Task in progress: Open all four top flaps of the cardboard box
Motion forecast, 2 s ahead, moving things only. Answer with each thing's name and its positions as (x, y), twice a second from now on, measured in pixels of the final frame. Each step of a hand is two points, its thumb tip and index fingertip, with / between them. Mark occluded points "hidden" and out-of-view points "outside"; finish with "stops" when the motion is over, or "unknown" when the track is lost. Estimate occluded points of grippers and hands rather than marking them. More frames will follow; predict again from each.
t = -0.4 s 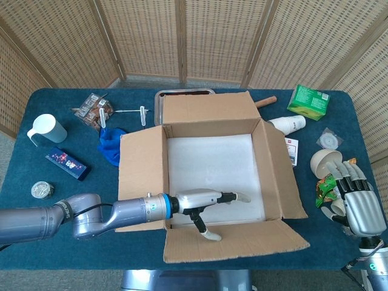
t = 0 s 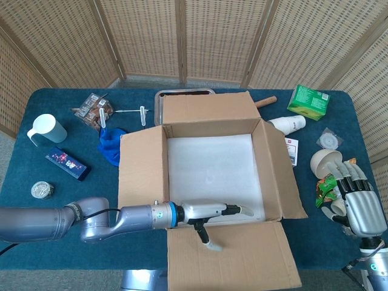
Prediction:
left robot hand: (221, 249)/(253, 214) (218, 241)/(250, 208) (172, 190)/(206, 148) (111, 187)/(125, 146) (62, 185)/(59, 144)
right robot hand: (322, 208)/(327, 163) (323, 209)/(328, 164) (326, 205)/(335, 161) (329, 204)/(337, 160) (330, 203)/(338, 159)

